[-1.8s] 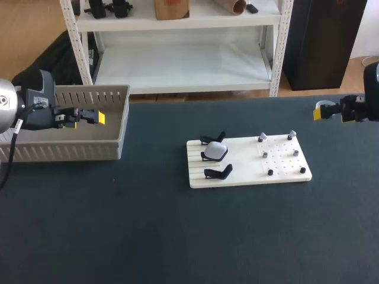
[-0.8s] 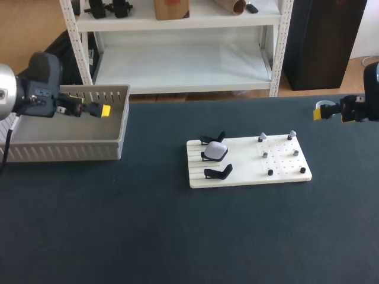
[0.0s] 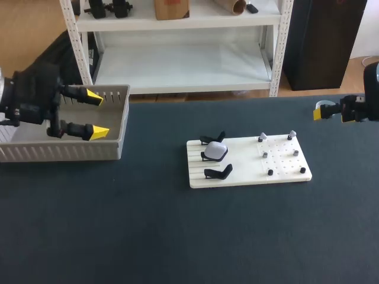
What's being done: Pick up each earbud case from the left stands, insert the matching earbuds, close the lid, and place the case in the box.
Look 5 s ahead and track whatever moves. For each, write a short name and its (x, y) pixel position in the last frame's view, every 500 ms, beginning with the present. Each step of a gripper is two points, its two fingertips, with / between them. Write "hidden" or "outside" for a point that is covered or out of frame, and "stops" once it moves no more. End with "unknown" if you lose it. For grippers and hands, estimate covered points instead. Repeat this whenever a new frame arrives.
robot's left gripper: (101, 102)/(107, 130) (115, 110)/(108, 139) (145, 125)/(146, 152) (168, 132)/(169, 157) (172, 131)/(176, 155) (187, 135)/(192, 159) (201, 144)/(203, 156) (207, 145)/(209, 156) (212, 147)/(214, 157) (214, 149)/(216, 158) (215, 149)/(215, 155)

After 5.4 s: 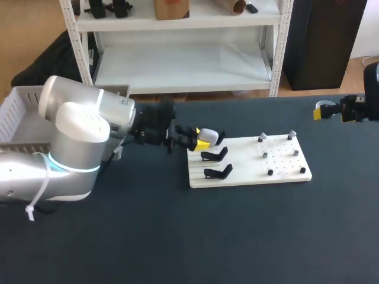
lavender earbud case: (208, 138) (214, 127) (220, 122) (220, 123) (219, 124) (214, 116) (208, 109) (204, 102) stops
robot's left gripper: (208, 140)/(208, 145) (212, 127)/(214, 133) (219, 121)/(221, 128) (220, 124)/(222, 130) (221, 125)/(222, 132) (223, 131)/(224, 138) (209, 116)/(209, 123) (206, 104)/(208, 110) stops
robot's right gripper: (316, 116)/(343, 119) (264, 122)/(291, 121) (234, 131)/(261, 129) (229, 129)/(256, 127) (229, 127)/(254, 125) (234, 121)/(260, 118) (260, 128)/(287, 118) (279, 140)/(307, 129) (289, 145)/(315, 132) (291, 138)/(307, 128) (290, 140)/(303, 133)

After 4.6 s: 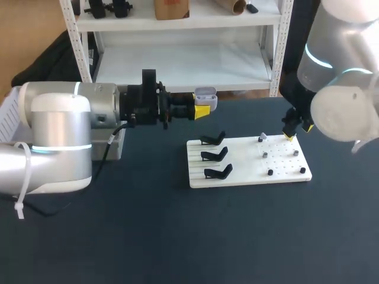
robot's right gripper: (291, 138)/(305, 130) (291, 141)/(303, 134) (290, 142)/(301, 135) (290, 140)/(299, 135) (293, 138)/(298, 136) (293, 128)/(298, 126) (264, 109)/(269, 106) (249, 103)/(254, 99) (237, 95)/(244, 92) (219, 94)/(227, 93) (219, 92)/(226, 91)

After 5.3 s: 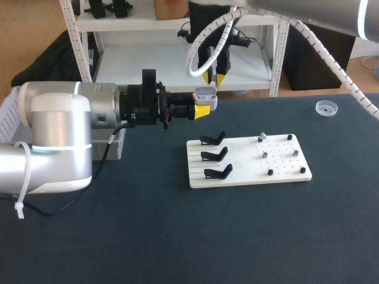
lavender earbud: (213, 85) (211, 91) (209, 94) (208, 95) (208, 96) stops
robot's right gripper: (213, 83)/(220, 85) (211, 90)/(217, 92) (209, 94)/(215, 96) (207, 93)/(213, 95) (209, 94)/(215, 96) (209, 97)/(215, 99) (207, 97)/(217, 101) (206, 91)/(221, 94) (219, 97)/(256, 104) (224, 98)/(265, 106) (253, 120)/(291, 130)

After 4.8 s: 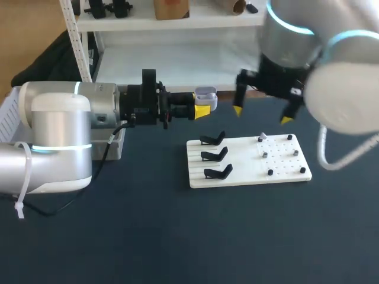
lavender earbud: (262, 137) (262, 137) (262, 137) (262, 137) (262, 137) (262, 137) (262, 137) (262, 134) (264, 131) (247, 107) (225, 97)
robot's right gripper: (242, 113)/(281, 121) (255, 127)/(290, 138) (251, 134)/(283, 145) (253, 135)/(273, 143) (256, 137)/(269, 143) (257, 139)/(267, 144) (259, 139)/(267, 143) (260, 139)/(265, 141) (262, 134)/(268, 136) (246, 110)/(253, 112) (215, 98)/(223, 98)

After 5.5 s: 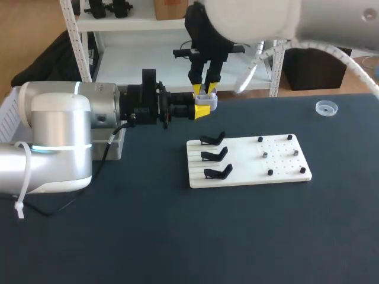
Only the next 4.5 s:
robot's right gripper: (200, 92)/(207, 92) (200, 94)/(206, 93) (199, 97)/(206, 95) (199, 98)/(205, 97) (198, 98)/(206, 97) (196, 98)/(206, 96) (197, 96)/(207, 93) (202, 66)/(214, 64) (209, 85)/(220, 83) (210, 89)/(222, 88)

